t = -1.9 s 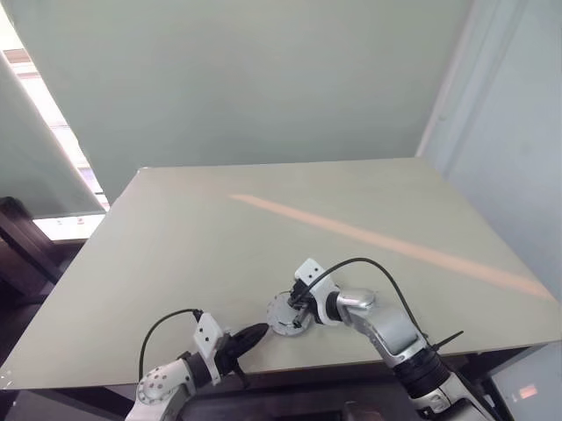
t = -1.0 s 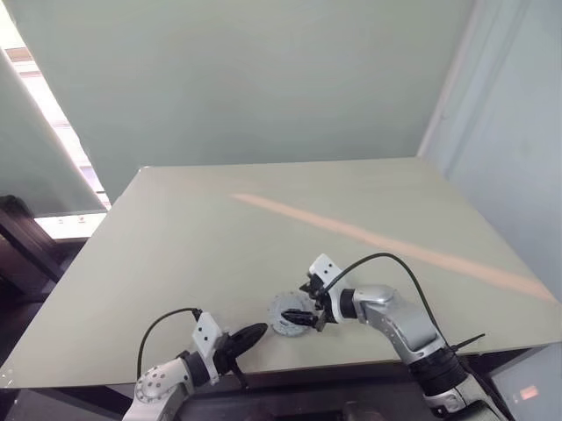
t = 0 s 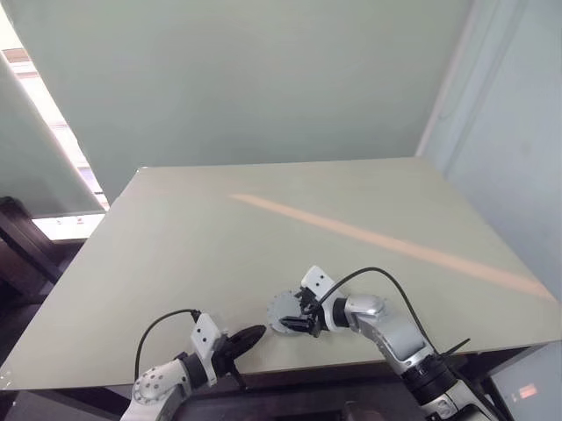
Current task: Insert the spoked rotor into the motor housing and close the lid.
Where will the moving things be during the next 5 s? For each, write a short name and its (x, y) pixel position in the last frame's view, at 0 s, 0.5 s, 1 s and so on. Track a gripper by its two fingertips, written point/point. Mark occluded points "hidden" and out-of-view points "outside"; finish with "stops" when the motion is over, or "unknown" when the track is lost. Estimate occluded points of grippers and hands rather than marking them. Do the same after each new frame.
left gripper: (266, 326)/(263, 326) (265, 327)/(263, 327) (265, 328)/(262, 328) (266, 319)/(263, 318) (275, 311)/(272, 310) (280, 309)/(276, 307) (281, 309)/(277, 307) (281, 309)/(277, 307) (280, 309)/(276, 307) (277, 311)/(272, 307) (276, 315)/(261, 305)
right gripper: (279, 321)/(294, 296) (279, 320)/(294, 296) (279, 319)/(294, 297) (278, 318)/(293, 297) (280, 318)/(294, 297) (283, 321)/(297, 297) (293, 292)/(304, 287) (304, 284)/(313, 291) (300, 294)/(313, 307) (299, 302)/(311, 315) (299, 300)/(309, 311)

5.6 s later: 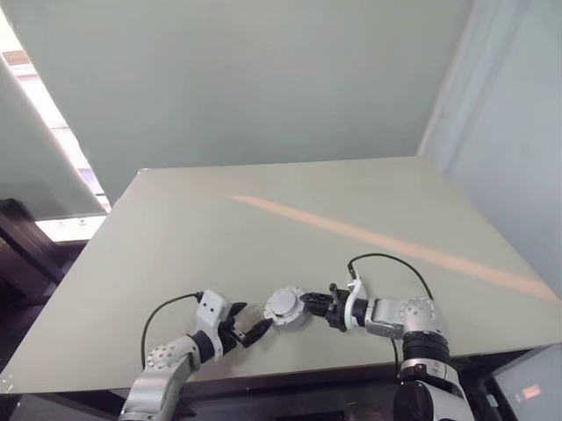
round gray lid: (285, 305) (282, 298) (279, 290) (274, 286) (269, 285) (269, 279) (262, 276) (228, 266) (197, 268) (196, 275) (194, 276)
round gray motor housing: (288, 310) (285, 303) (280, 295) (275, 291) (270, 291) (269, 285) (262, 281) (228, 270) (198, 272) (197, 280) (195, 281)
left gripper: (273, 320)/(247, 303) (249, 294)/(240, 295) (246, 281)/(244, 289) (264, 274)/(260, 287) (278, 275)/(272, 292) (272, 269)/(268, 286) (263, 265)/(260, 282) (229, 256)/(227, 272) (200, 258)/(199, 273) (200, 265)/(198, 280) (199, 264)/(189, 279)
right gripper: (299, 297)/(306, 307) (298, 292)/(303, 303) (295, 284)/(300, 295) (290, 280)/(294, 290) (287, 279)/(292, 288) (285, 273)/(291, 284) (281, 266)/(290, 283) (286, 279)/(294, 279) (278, 306)/(297, 276) (282, 310)/(300, 280) (282, 308)/(301, 278)

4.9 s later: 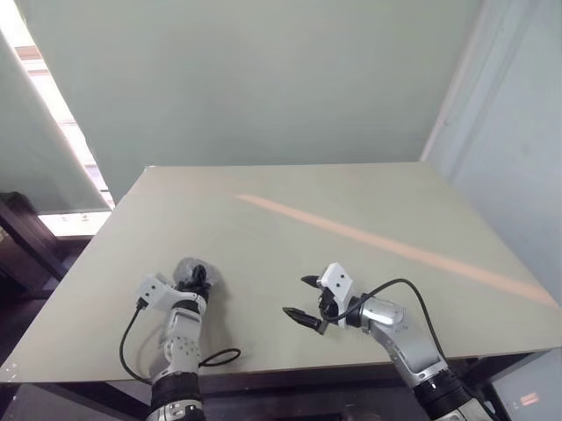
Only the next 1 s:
left gripper: (201, 265)/(192, 280) (190, 259)/(173, 278) (179, 253)/(155, 276)

